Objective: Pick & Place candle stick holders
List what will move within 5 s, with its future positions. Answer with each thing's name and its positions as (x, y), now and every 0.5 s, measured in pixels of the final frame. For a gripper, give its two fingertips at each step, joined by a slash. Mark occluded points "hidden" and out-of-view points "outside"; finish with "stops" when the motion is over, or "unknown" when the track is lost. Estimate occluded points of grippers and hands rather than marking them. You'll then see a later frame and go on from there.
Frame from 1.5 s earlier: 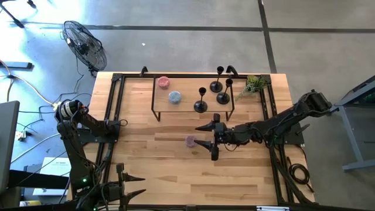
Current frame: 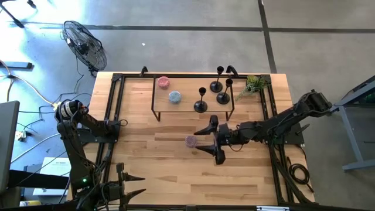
robot's left gripper: (145, 180)/(146, 190) (145, 180)/(146, 190) (145, 180)/(146, 190) (145, 180)/(146, 190) (145, 180)/(146, 190) (145, 179)/(146, 188) (145, 180)/(146, 189) (157, 176)/(157, 186) (176, 154)/(176, 162) (176, 150)/(176, 158) (179, 149)/(179, 156)
robot's right gripper: (195, 147)/(194, 134) (195, 145)/(193, 134) (195, 143)/(193, 133) (195, 149)/(192, 135) (194, 147)/(192, 132) (195, 150)/(195, 132) (200, 149)/(204, 132) (199, 153)/(203, 136) (205, 160)/(210, 142) (213, 168)/(218, 149) (213, 168)/(218, 150)

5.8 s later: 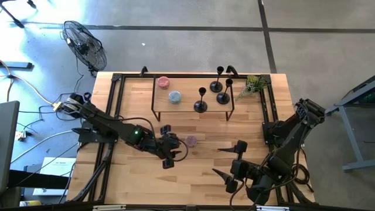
robot's left gripper: (181, 144)/(182, 151) (179, 142)/(180, 151) (181, 146)/(182, 163) (178, 137)/(181, 153) (195, 132)/(196, 148) (193, 131)/(195, 146) (192, 133)/(192, 148) (191, 137)/(190, 151) stops
robot's right gripper: (213, 168)/(218, 150) (213, 168)/(218, 149) (213, 168)/(218, 149) (215, 168)/(222, 149) (224, 174)/(231, 155) (228, 180)/(234, 160) (228, 181)/(233, 160) (229, 183)/(233, 163) stops

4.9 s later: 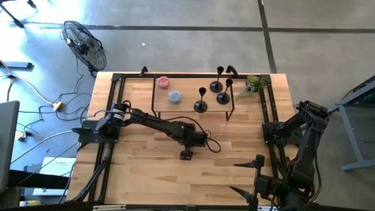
robot's left gripper: (192, 137)/(190, 151) (190, 138)/(189, 152) (190, 139)/(189, 151) (187, 141)/(186, 152) (181, 141)/(180, 153) (177, 138)/(176, 151) (173, 113)/(176, 127) (160, 100)/(165, 111) (160, 103)/(165, 114) (162, 100)/(167, 110) (163, 98)/(167, 108)

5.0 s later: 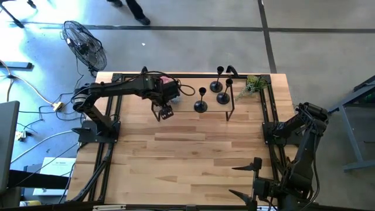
robot's left gripper: (163, 98)/(167, 108) (161, 101)/(166, 113) (161, 99)/(165, 111) (161, 96)/(167, 108) (161, 97)/(165, 110) (156, 111)/(158, 127) (149, 120)/(151, 137) (143, 124)/(145, 141) (144, 122)/(147, 139) (141, 118)/(142, 122) (129, 100)/(129, 100)
robot's right gripper: (229, 189)/(232, 168) (229, 189)/(232, 168) (229, 189)/(232, 168) (227, 187)/(230, 166) (227, 187)/(230, 166) (226, 192)/(228, 170) (224, 200)/(224, 177) (222, 203)/(220, 178) (225, 192)/(226, 168) (250, 167)/(251, 161) (260, 136)/(260, 135)

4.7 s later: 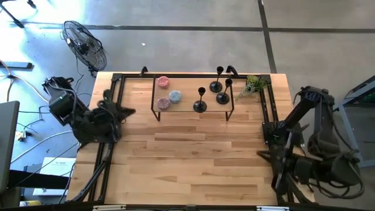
robot's left gripper: (137, 112)/(137, 112) (124, 93)/(124, 93) (125, 100)/(125, 100) (131, 115)/(131, 115) (139, 128)/(139, 128) (141, 132)/(141, 132) (140, 135)/(140, 135) stops
robot's right gripper: (256, 154)/(256, 153) (261, 126)/(261, 126) (260, 120)/(260, 120) (256, 118)/(256, 118) (252, 127)/(252, 127) (248, 134)/(248, 134) (243, 134)/(243, 134) (234, 132)/(234, 132) (232, 129)/(232, 129) (235, 125)/(235, 125) (235, 122)/(235, 122)

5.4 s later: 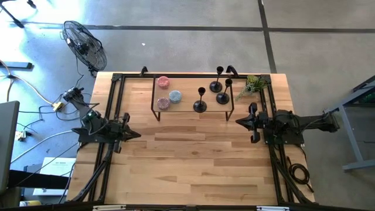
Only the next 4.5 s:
robot's left gripper: (141, 136)/(141, 136) (141, 140)/(141, 140) (139, 148)/(139, 148) (141, 145)/(141, 145) (146, 134)/(146, 134) (149, 119)/(149, 119) stops

